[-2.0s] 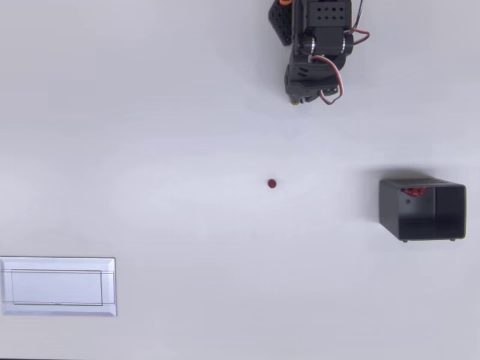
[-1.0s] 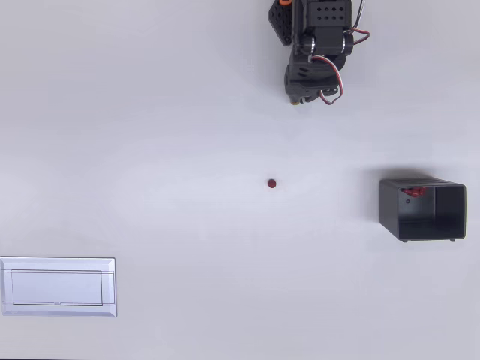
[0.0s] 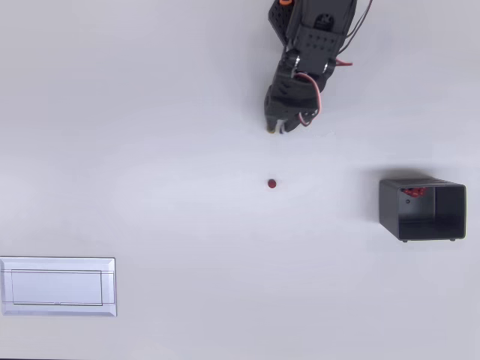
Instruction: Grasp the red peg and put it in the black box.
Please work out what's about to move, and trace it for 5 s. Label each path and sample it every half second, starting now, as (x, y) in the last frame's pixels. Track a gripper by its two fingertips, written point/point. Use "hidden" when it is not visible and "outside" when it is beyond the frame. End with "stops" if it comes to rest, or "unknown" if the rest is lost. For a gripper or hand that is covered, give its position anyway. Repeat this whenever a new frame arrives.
red peg: (272, 183) (272, 183) (272, 183) (272, 183) (272, 183) (272, 183) (272, 183) (271, 183) (272, 176) (287, 165) (330, 179)
black robot gripper: (272, 132)/(282, 133) (263, 148)/(291, 150) (265, 154)/(298, 159) (268, 159)/(300, 165) (267, 167)/(300, 173) (263, 180)/(295, 185) (263, 184)/(286, 188) (263, 187)/(275, 189) (265, 179)/(277, 181) (280, 164)/(294, 166) (323, 179)/(337, 180)

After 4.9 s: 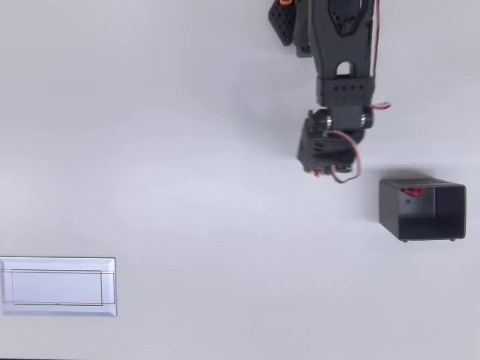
red peg: (317, 172) (386, 207) (424, 217) (441, 215) (437, 210) (430, 206) (422, 202) stops
black robot gripper: (310, 171)/(323, 173) (378, 210)/(394, 207) (417, 223)/(433, 216) (435, 221)/(449, 213) (431, 220)/(447, 211) (424, 220)/(441, 211) (417, 219)/(435, 210) (382, 186)/(396, 180) (340, 145)/(350, 142) (298, 104)/(303, 103) (298, 102)/(303, 101)

